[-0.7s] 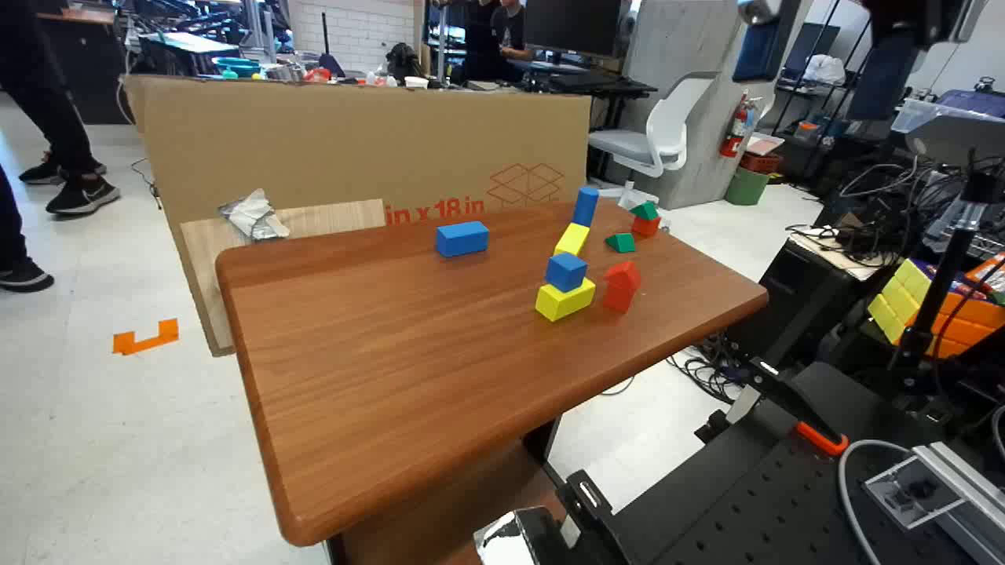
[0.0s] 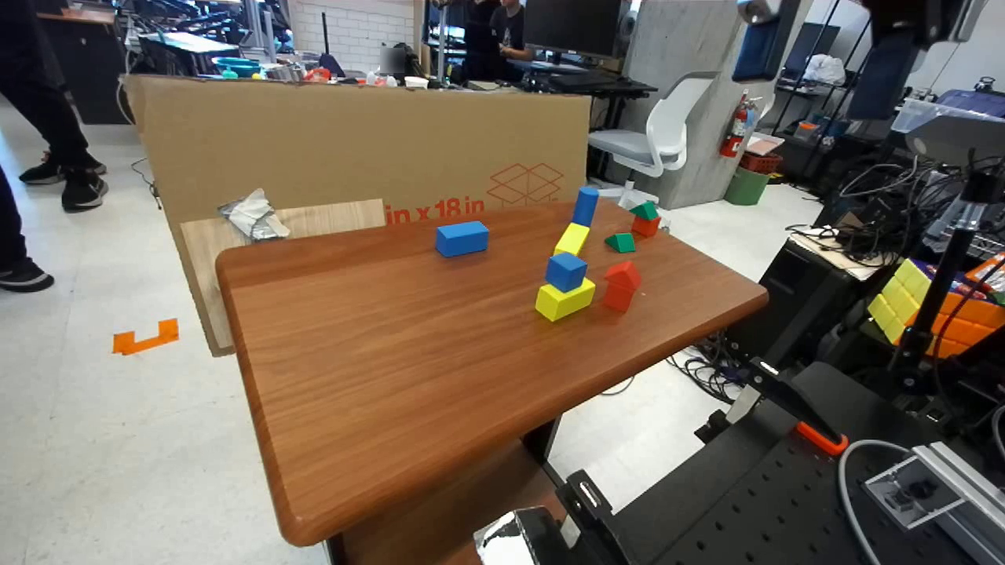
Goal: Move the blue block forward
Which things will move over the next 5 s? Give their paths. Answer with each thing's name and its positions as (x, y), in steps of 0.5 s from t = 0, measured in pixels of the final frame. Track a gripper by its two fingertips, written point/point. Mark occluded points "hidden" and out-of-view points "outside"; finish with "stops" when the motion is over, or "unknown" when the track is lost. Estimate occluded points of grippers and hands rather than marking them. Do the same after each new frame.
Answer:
blue rectangular block: (462, 239) (462, 239) (462, 239) (462, 239) (462, 239) (462, 239) (462, 239) (462, 239) (463, 238) (457, 233) (440, 237)
gripper: (869, 116)/(764, 83) (868, 117)/(762, 84) (739, 99)/(641, 68) (646, 112)/(570, 111) (571, 154)/(501, 166) (514, 178)/(444, 185) (499, 200)/(431, 206) (506, 222)/(441, 231) (503, 240)/(445, 252) (487, 242)/(442, 253) (464, 237)/(412, 251)

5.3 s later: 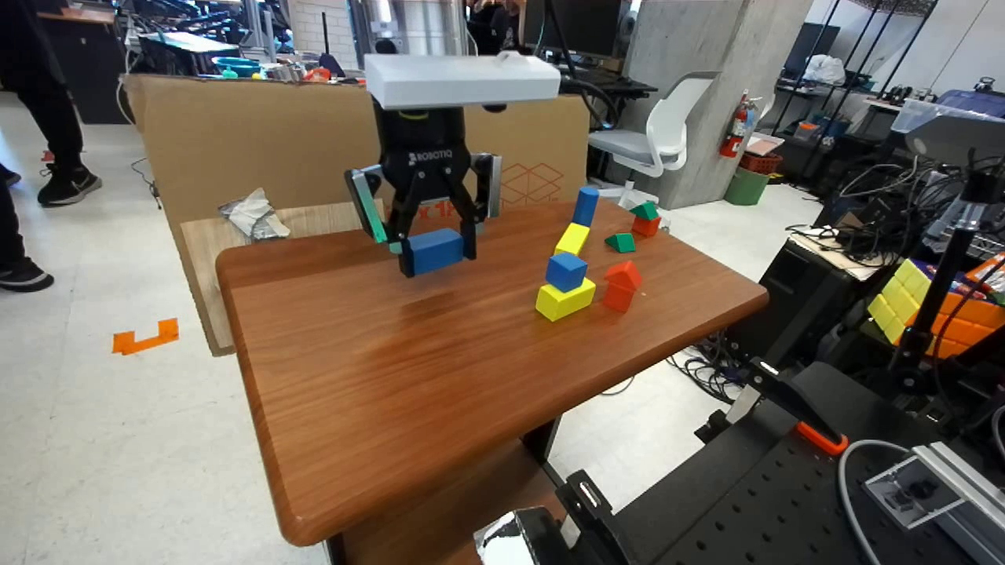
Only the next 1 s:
blue rectangular block: (435, 251) (444, 275) (454, 298)
gripper: (468, 258)/(413, 274) (489, 298)/(436, 318) (499, 293)/(427, 321)

